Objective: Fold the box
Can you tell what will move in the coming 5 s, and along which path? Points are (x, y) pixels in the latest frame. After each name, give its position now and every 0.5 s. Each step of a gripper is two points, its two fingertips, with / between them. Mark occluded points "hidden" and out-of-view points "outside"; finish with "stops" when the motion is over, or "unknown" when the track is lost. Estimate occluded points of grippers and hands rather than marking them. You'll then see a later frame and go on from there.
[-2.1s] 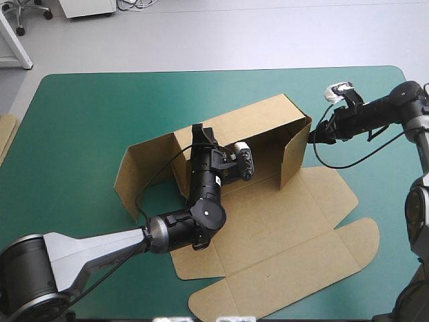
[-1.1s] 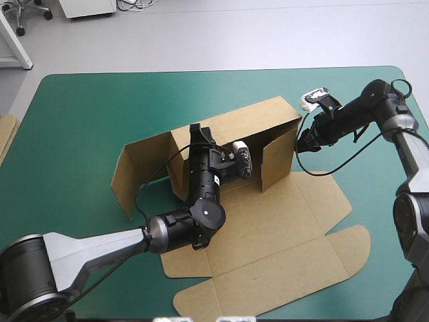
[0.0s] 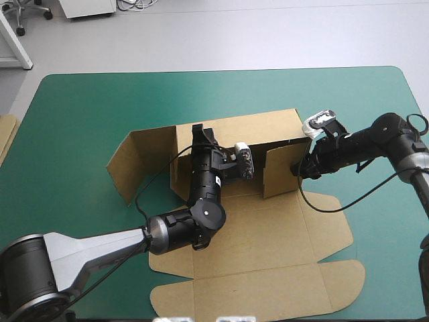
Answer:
brown cardboard box: (241, 213) (242, 213) (241, 211) (238, 211) (230, 211) (232, 217) (226, 211) (227, 213) (230, 217) (248, 211) (249, 210)
left gripper: (204, 144)/(204, 150) (204, 144)/(204, 150) (202, 143)/(203, 150) (200, 142)/(201, 149) (198, 141)/(198, 148) (212, 146)/(211, 164) (224, 162)/(224, 176) (187, 144)/(167, 150) (71, 107)/(67, 111) (77, 123)/(73, 126) (80, 128)/(76, 131)
right gripper: (290, 167)/(294, 172) (287, 165)/(291, 171) (282, 162)/(288, 170) (278, 162)/(286, 171) (275, 162)/(282, 172) (272, 164)/(280, 168) (274, 162)/(282, 166) (274, 164)/(282, 167) (279, 161)/(287, 163) (304, 141)/(315, 143) (297, 132)/(308, 134)

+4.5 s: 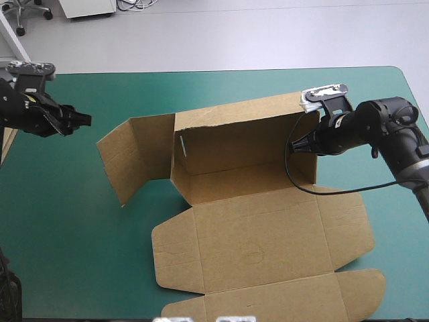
brown cardboard box: (248, 211) (249, 210) (250, 209) (249, 205) (247, 200) (247, 199) (247, 198) (247, 163) (254, 131) (245, 131) (236, 131)
left gripper: (76, 123)/(72, 125) (80, 128)/(76, 130) (84, 133)/(80, 135) (85, 134)/(81, 136) (85, 134)/(81, 136) (89, 132)/(85, 134) (92, 131)/(88, 133) (87, 127)/(83, 129) (50, 112)/(43, 116) (71, 116)/(67, 120) (92, 120)/(90, 123)
right gripper: (304, 142)/(315, 144) (297, 132)/(309, 134) (290, 123)/(302, 125) (286, 119)/(299, 121) (284, 119)/(297, 121) (279, 129)/(293, 129) (283, 130)/(291, 129) (293, 94)/(301, 93) (317, 64)/(326, 63) (315, 63)/(324, 62) (314, 62)/(323, 61)

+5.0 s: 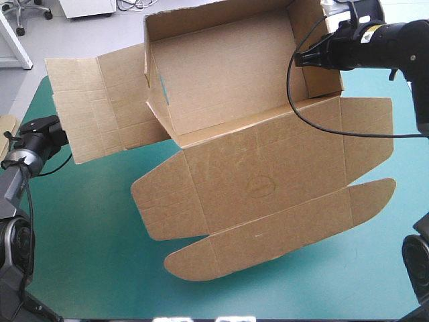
brown cardboard box: (235, 131) (248, 136) (260, 140) (263, 142) (260, 141) (262, 139) (260, 151) (254, 171) (243, 185) (238, 178) (235, 162)
left gripper: (94, 121)/(92, 123) (130, 110)/(129, 113) (167, 99)/(166, 102) (182, 93)/(182, 97) (182, 86)/(182, 90) (186, 80)/(187, 84) (190, 92)/(185, 98) (188, 114)/(176, 121) (178, 126)/(163, 133) (176, 118)/(162, 127) (174, 106)/(162, 114)
right gripper: (314, 62)/(322, 61) (312, 65)/(320, 64) (310, 68)/(318, 67) (309, 70)/(318, 68) (309, 70)/(317, 68) (310, 69)/(319, 68) (305, 81)/(314, 80) (294, 100)/(302, 99) (275, 109)/(283, 108) (273, 104)/(281, 103) (278, 95)/(286, 94)

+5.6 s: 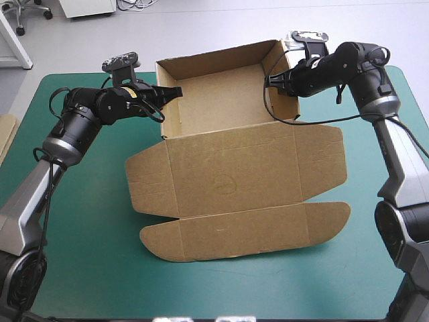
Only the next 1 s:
brown cardboard box: (235, 156) (234, 181) (232, 195)
left gripper: (167, 105)/(162, 108) (170, 119)/(164, 123) (172, 130)/(166, 133)
right gripper: (280, 90)/(288, 89) (278, 112)/(286, 111) (273, 125)/(280, 125)

